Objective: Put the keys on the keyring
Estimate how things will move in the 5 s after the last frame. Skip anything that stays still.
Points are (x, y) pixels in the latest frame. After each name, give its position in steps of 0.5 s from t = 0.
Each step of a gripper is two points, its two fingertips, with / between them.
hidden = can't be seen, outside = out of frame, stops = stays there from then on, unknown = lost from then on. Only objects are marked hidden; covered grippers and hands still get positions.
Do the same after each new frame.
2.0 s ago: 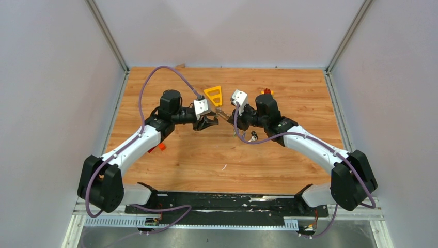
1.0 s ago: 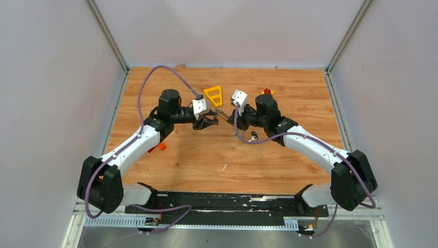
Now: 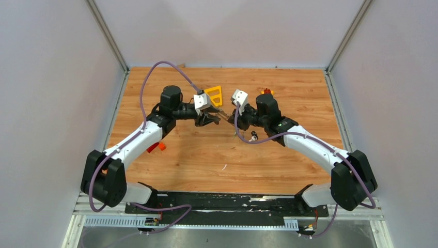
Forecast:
large metal keyring with tagged keys: (229, 121) (230, 121) (230, 121) (230, 121) (228, 121) (219, 124) (221, 128) (221, 132) (223, 136) stops
left gripper: (220, 110)/(218, 120) (221, 111)/(220, 116) (223, 112)/(221, 114) (223, 111)/(222, 113) (223, 111)/(222, 113) (220, 113)/(219, 115) (222, 118)/(220, 120) (223, 122)/(222, 124) (224, 125)/(223, 127) (224, 127)/(223, 129) (225, 128)/(224, 130)
right gripper: (228, 119)/(227, 121) (228, 119)/(228, 121) (229, 119)/(228, 121) (229, 118)/(229, 121) (229, 117)/(228, 121) (230, 115)/(227, 122) (229, 118)/(227, 125) (228, 124)/(227, 129) (227, 127)/(227, 131) (226, 129)/(225, 133) (224, 131)/(224, 134)

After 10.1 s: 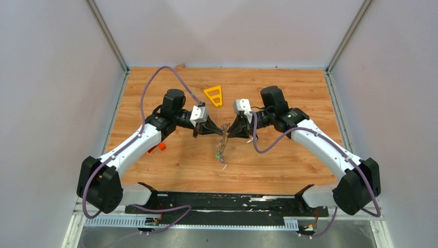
right gripper: (227, 132)/(228, 137) (226, 132)/(227, 136) (226, 130)/(226, 134) (225, 127)/(225, 130) (226, 126)/(226, 128) stops

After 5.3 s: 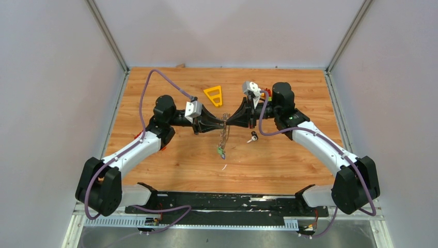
large metal keyring with tagged keys: (224, 134) (224, 134) (224, 135) (224, 136) (219, 133) (215, 131) (214, 135) (217, 140) (218, 143) stops
left gripper: (225, 123)/(224, 127) (225, 123)/(224, 127) (225, 123)/(223, 126) (224, 123)/(223, 125) (220, 122)/(219, 125) (216, 122)/(215, 124) (214, 125)/(212, 127) (216, 128)/(214, 130) (218, 129)/(216, 131) stops
right gripper: (226, 122)/(227, 125) (226, 122)/(226, 125) (225, 122)/(226, 125) (225, 123)/(226, 125) (227, 122)/(227, 126) (228, 121)/(227, 127) (227, 124)/(227, 129) (224, 127)/(224, 133) (222, 128)/(223, 134) stops

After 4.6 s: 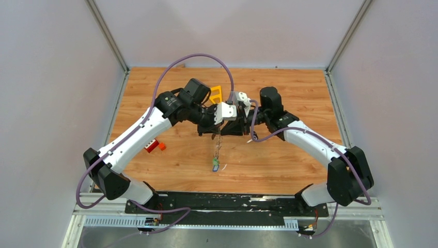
large metal keyring with tagged keys: (218, 145) (218, 145) (218, 144) (218, 143) (219, 139) (223, 136) stops
right gripper: (221, 132)/(221, 135) (221, 132)/(221, 135) (221, 132)/(221, 135) (220, 130)/(221, 133) (221, 127)/(221, 130) (223, 125)/(224, 128) stops

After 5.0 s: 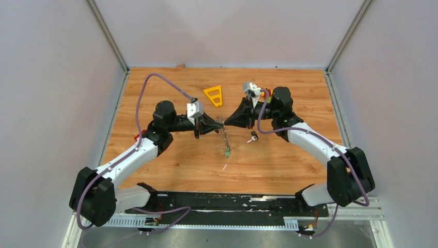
large metal keyring with tagged keys: (223, 134) (223, 133) (222, 134) (222, 134) (222, 133) (222, 131) (220, 129) (217, 130) (212, 132) (208, 134) (207, 133)
left gripper: (223, 125)/(222, 127) (223, 124)/(221, 127) (222, 123)/(220, 128) (221, 123)/(220, 128) (221, 123)/(220, 126) (221, 122)/(220, 124) (220, 119)/(219, 122) (217, 120)/(215, 123) (212, 123)/(208, 127) (208, 123)/(203, 128) (204, 117)/(199, 121)
right gripper: (224, 123)/(224, 125) (223, 122)/(224, 125) (222, 122)/(223, 125) (222, 122)/(223, 125) (223, 122)/(223, 124) (223, 121)/(224, 124) (225, 121)/(225, 124) (226, 120)/(225, 124) (227, 119)/(226, 124) (232, 116)/(229, 122) (244, 107)/(240, 115)

